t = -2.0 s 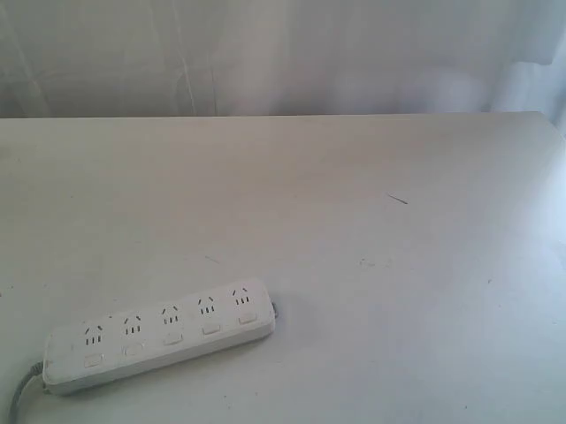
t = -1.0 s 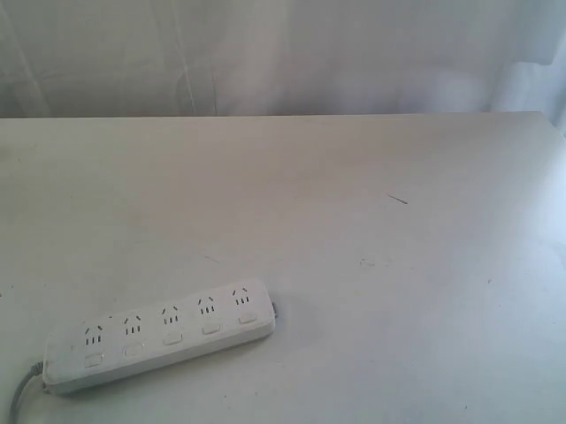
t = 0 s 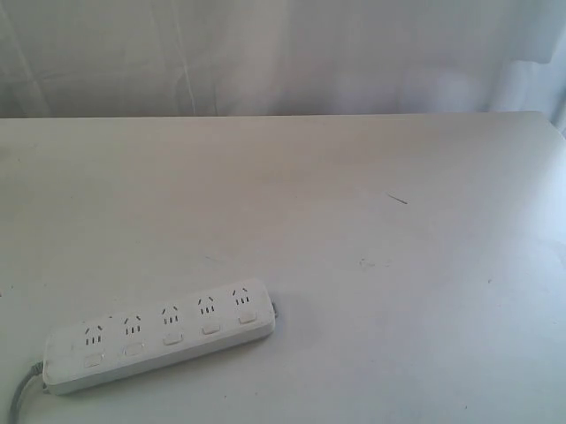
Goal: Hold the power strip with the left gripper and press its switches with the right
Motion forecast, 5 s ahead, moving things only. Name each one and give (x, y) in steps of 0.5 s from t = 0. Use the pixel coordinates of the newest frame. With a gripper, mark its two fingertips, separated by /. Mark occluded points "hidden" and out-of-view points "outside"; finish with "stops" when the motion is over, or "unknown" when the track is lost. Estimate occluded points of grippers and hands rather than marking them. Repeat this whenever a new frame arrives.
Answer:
robot's left gripper: outside outside outside outside (103, 130)/(105, 135) (92, 91)/(94, 97) (96, 147)/(96, 152) (159, 196)/(171, 274) (139, 208)/(156, 284) (150, 229)/(163, 301) (159, 244)/(172, 313)

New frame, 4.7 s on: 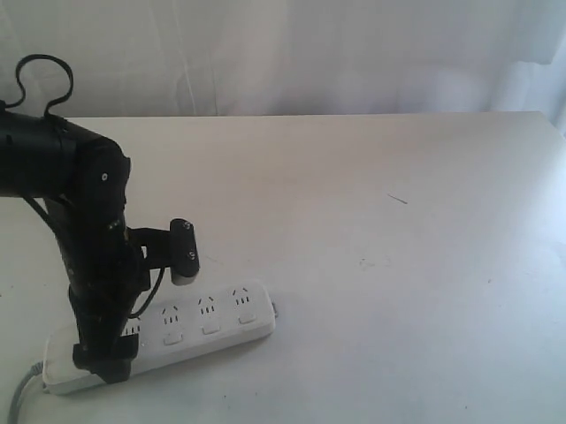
white power strip: (159, 337) (159, 335) (158, 334) (158, 332) (158, 327) (167, 321) (208, 310) (237, 317) (261, 326) (268, 336) (278, 356)
robot's left gripper: (156, 239)/(168, 310) (159, 244)/(171, 313) (132, 250)/(151, 315) (130, 248)/(142, 316) (120, 257)/(124, 329) (125, 250)/(139, 307) (165, 214)/(168, 275) (197, 226)/(196, 289) (199, 233)/(198, 296) (195, 257)/(207, 311) (228, 245)/(221, 312)

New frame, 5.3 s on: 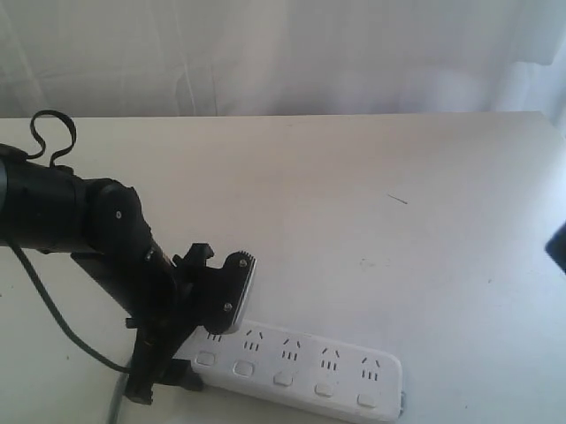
white power strip: (284, 368) (281, 365) (277, 361) (274, 357) (269, 354) (264, 352) (264, 352) (264, 353) (264, 353) (261, 356) (259, 358)
robot's left gripper: (239, 254)/(227, 322) (231, 252)/(228, 320) (231, 251)/(229, 319) (231, 250)/(229, 318) (220, 263)/(225, 329) (219, 265)/(223, 331) (218, 267)/(221, 333) (218, 267)/(221, 333) (218, 268)/(221, 334) (216, 270)/(218, 337) (216, 271)/(216, 338)
robot's right gripper: (554, 214)/(554, 214) (394, 285)/(394, 285) (366, 274)/(367, 274) (286, 407)/(286, 407) (273, 356)/(273, 356) (258, 325)/(258, 325) (260, 350)/(260, 350) (280, 368)/(280, 368) (273, 365)/(273, 365) (283, 314)/(283, 314) (294, 359)/(294, 359)

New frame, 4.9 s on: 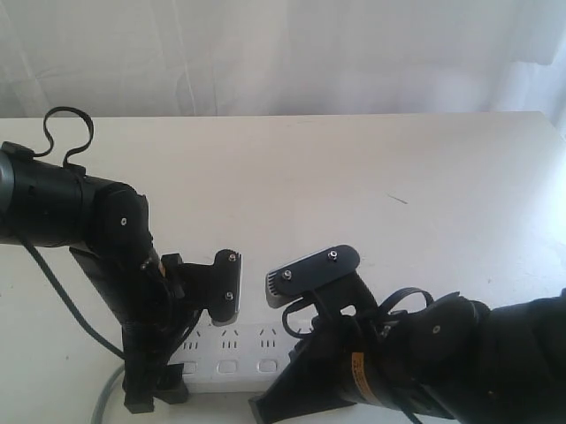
robot's right gripper: (294, 357)/(294, 357) (301, 347)/(301, 347) (302, 359)/(302, 358) (297, 353)/(297, 353) (306, 363)/(306, 362) (297, 344)/(298, 344) (292, 360)/(292, 360) (290, 364)/(290, 364) (308, 370)/(308, 370) (304, 363)/(304, 363) (321, 266)/(322, 265)

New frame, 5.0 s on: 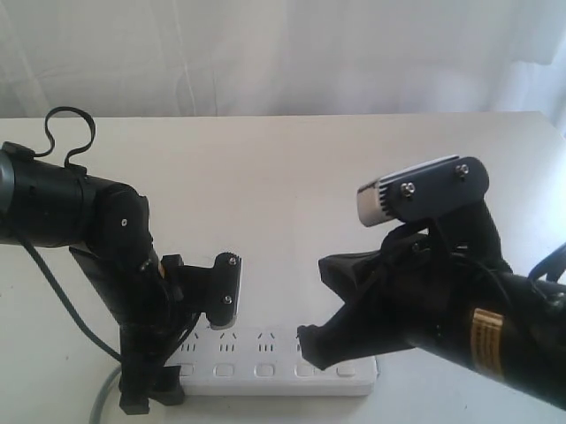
robot's left gripper: (214, 273)/(213, 340) (214, 273)/(213, 340) (214, 273)/(213, 340) (214, 273)/(213, 340) (214, 273)/(213, 340) (214, 273)/(213, 340) (205, 254)/(204, 339) outside/(134, 37) outside outside outside
robot's right gripper: (321, 266)/(322, 265) (350, 340)/(350, 340) (347, 363)/(347, 363) (342, 369)/(342, 369) (339, 363)/(339, 363) (430, 124)/(430, 124) (419, 137)/(419, 137) (419, 137)/(419, 137) (423, 138)/(424, 138) outside outside

